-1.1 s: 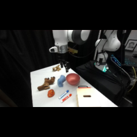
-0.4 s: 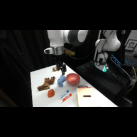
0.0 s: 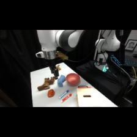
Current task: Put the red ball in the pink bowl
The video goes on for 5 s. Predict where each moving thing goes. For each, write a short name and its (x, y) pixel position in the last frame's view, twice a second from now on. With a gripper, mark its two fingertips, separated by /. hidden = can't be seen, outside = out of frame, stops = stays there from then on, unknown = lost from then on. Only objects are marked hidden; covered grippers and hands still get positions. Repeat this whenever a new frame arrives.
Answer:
red speckled ball: (51, 93) (51, 93) (51, 93) (51, 93) (51, 93) (51, 93) (50, 93) (48, 90) (48, 83) (52, 75) (60, 69)
black robot gripper: (52, 73)/(56, 79) (48, 78)/(51, 84) (47, 82)/(50, 89) (48, 86)/(50, 92) (49, 89)/(50, 95) (49, 92)/(49, 97) (48, 92)/(49, 95) (47, 89)/(47, 92) (46, 82)/(46, 85) (50, 74)/(51, 77) (58, 68)/(60, 71)

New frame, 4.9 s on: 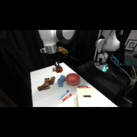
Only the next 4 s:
red speckled ball: (59, 69) (65, 69) (68, 71) (70, 73) (72, 75) (73, 77) (73, 78) stops
black robot gripper: (58, 68)/(59, 71) (64, 68)/(65, 70) (67, 70)/(68, 72) (69, 72)/(70, 74) (71, 74)/(72, 76) (72, 76)/(73, 78) (71, 74)/(73, 76) (70, 71)/(73, 74) (69, 69)/(73, 73)

